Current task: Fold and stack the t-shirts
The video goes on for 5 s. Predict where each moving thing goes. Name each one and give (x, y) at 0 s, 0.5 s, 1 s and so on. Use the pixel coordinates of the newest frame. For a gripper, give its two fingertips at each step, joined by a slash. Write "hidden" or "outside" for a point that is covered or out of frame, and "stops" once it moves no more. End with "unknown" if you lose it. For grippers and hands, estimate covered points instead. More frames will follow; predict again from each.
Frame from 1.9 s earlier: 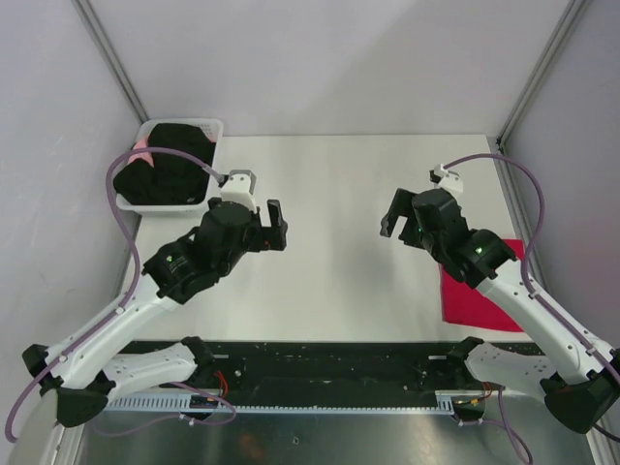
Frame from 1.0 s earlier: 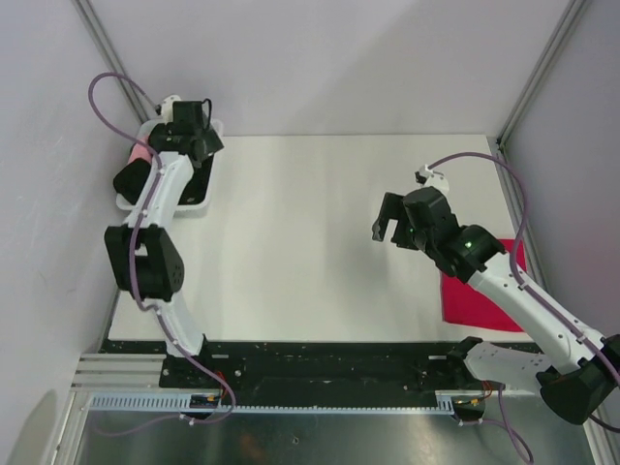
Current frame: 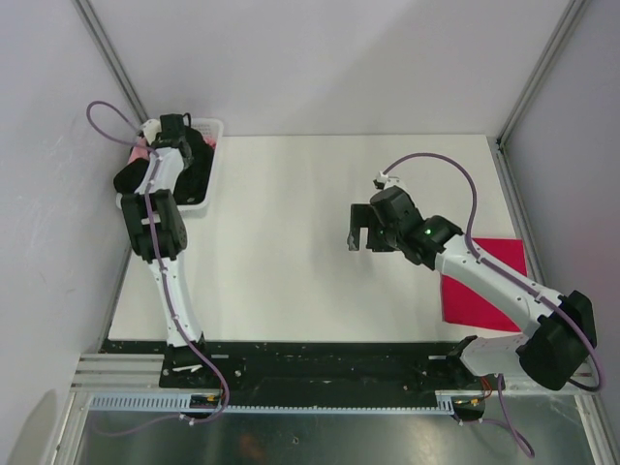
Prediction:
black t-shirt: (172, 166) (179, 158) (221, 145) (284, 172) (319, 233) (319, 233) (319, 233) (322, 230) (332, 222) (341, 219) (341, 220)
robot's left gripper: (175, 173)/(179, 169) (176, 152)/(176, 152) (198, 93)/(198, 93) (286, 143)/(286, 143) (283, 210)/(314, 210) (258, 271)/(286, 269) (239, 266)/(265, 258) (239, 265)/(265, 257) (240, 266)/(266, 259) stops
robot's right gripper: (350, 241)/(383, 240) (349, 240)/(383, 239) (363, 223)/(397, 226) (379, 214)/(413, 220) (368, 251)/(402, 255) (344, 268)/(373, 268) (304, 266)/(329, 262) (360, 245)/(377, 246) (342, 225)/(363, 226) (309, 262)/(329, 258) (317, 259)/(319, 258)

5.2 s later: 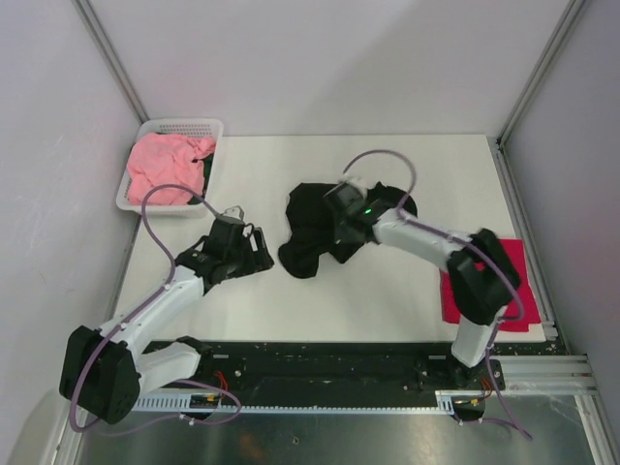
black t-shirt: (341, 221) (347, 213) (350, 213) (351, 208) (344, 216) (338, 223) (335, 227) (337, 225) (341, 226) (342, 233) (336, 231)
robot's left gripper: (247, 268)/(272, 262) (279, 263)/(297, 259) (300, 244)/(318, 240) (284, 235)/(284, 235) (244, 209)/(262, 204) (233, 259)/(249, 254) (240, 262)/(252, 258) (248, 254)/(248, 254) (201, 224)/(201, 224) (199, 226)/(199, 226) (204, 229)/(204, 229)
robot's right gripper: (344, 236)/(344, 236) (394, 194)/(394, 194) (409, 191)/(409, 191) (425, 176)/(425, 176) (431, 178)/(431, 178) (421, 196)/(421, 196) (420, 202)/(420, 202) (421, 201)/(421, 201) (445, 224)/(445, 224) (424, 234)/(424, 234) (417, 235)/(417, 235)

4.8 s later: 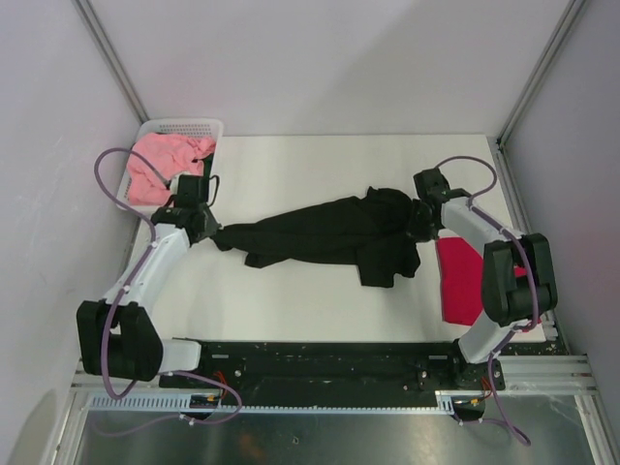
black t-shirt: (340, 234) (328, 225) (316, 210) (335, 177) (338, 132) (335, 139) (331, 194) (331, 195) (331, 195) (332, 195) (333, 200)
robot's left gripper: (206, 231)/(206, 231) (196, 219)/(196, 219) (141, 175)/(141, 175) (187, 102)/(187, 102) (163, 38)/(163, 38) (199, 176)/(199, 176) (213, 230)/(213, 230) (214, 229)/(214, 229) (215, 229)/(215, 229) (215, 228)/(215, 228) (211, 233)/(211, 233)
robot's right gripper: (414, 240)/(414, 240) (442, 203)/(442, 203) (514, 160)/(514, 160) (462, 105)/(462, 105) (478, 31)/(478, 31) (439, 165)/(439, 165) (414, 224)/(425, 230) (426, 244)/(436, 250) (413, 258)/(425, 264) (417, 255)/(417, 255) (414, 275)/(414, 275)

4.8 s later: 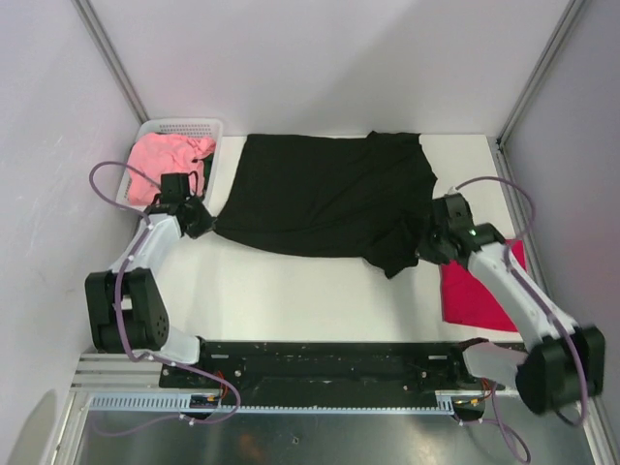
black t-shirt: (332, 196) (335, 209) stops
robot's left gripper: (213, 227)/(213, 227) (207, 240)/(207, 240) (213, 241)/(230, 232) (325, 293)/(336, 297) (352, 316)/(362, 322) (366, 320)/(367, 320) (365, 300)/(365, 300) (347, 271)/(347, 271) (338, 270)/(346, 272) (366, 280)/(374, 283) (358, 272)/(367, 275)
robot's right gripper: (418, 256)/(418, 256) (411, 304)/(412, 305) (395, 281)/(408, 288) (420, 291)/(429, 297) (407, 302)/(416, 306) (396, 324)/(407, 328) (395, 310)/(395, 310) (392, 260)/(392, 260) (393, 255)/(403, 259) (405, 252)/(415, 256) (408, 252)/(418, 256)

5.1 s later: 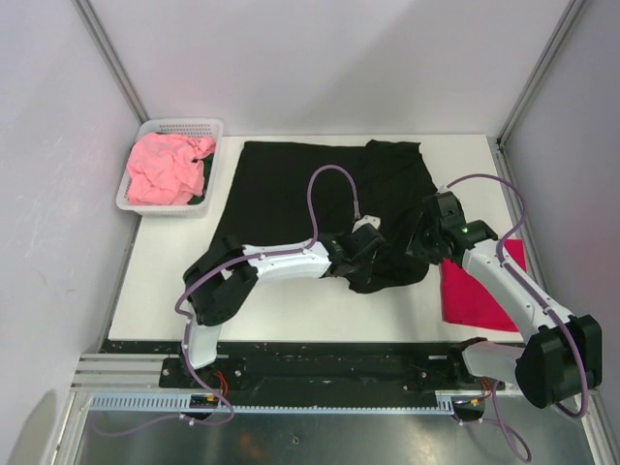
robot's left gripper: (359, 273)/(367, 276) (363, 275)/(363, 275) (346, 291)/(346, 291) (344, 299)/(344, 299) (345, 300)/(345, 300) (345, 300)/(345, 300) (344, 308)/(346, 309) (334, 290)/(342, 292) (343, 323)/(353, 328) (347, 325)/(354, 330) (347, 322)/(347, 322)
robot's right gripper: (408, 252)/(418, 256) (407, 252)/(417, 256) (395, 256)/(408, 260) (373, 269)/(388, 271) (383, 275)/(383, 275) (397, 326)/(397, 326) (399, 346)/(399, 347) (396, 324)/(413, 334) (401, 297)/(414, 305) (405, 300)/(411, 303) (415, 301)/(416, 302)

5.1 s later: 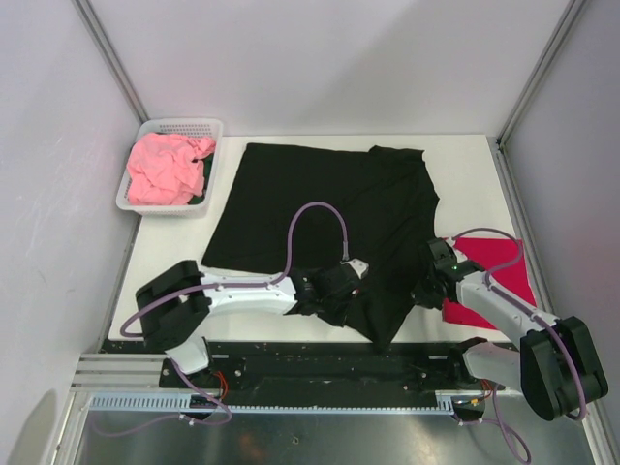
black t-shirt: (334, 222) (334, 225) (333, 226) (333, 226) (336, 230) (340, 235) (340, 235) (340, 235) (340, 236) (337, 240) (335, 245)
robot's left gripper: (344, 321)/(344, 321) (330, 327)/(330, 327) (327, 326)/(327, 326) (329, 328)/(329, 328) (325, 308)/(332, 311) (248, 254)/(258, 250) (215, 259)/(225, 254) (202, 275)/(210, 270) (205, 278)/(213, 273) (206, 270)/(206, 270) (200, 272)/(200, 272)
robot's right gripper: (416, 302)/(416, 302) (412, 298)/(425, 307) (403, 297)/(417, 306) (394, 307)/(402, 311) (408, 314)/(408, 314) (410, 326)/(410, 326) (409, 325)/(409, 325) (408, 324)/(408, 324) (407, 323)/(407, 323) (409, 311)/(409, 311) (414, 310)/(414, 310)

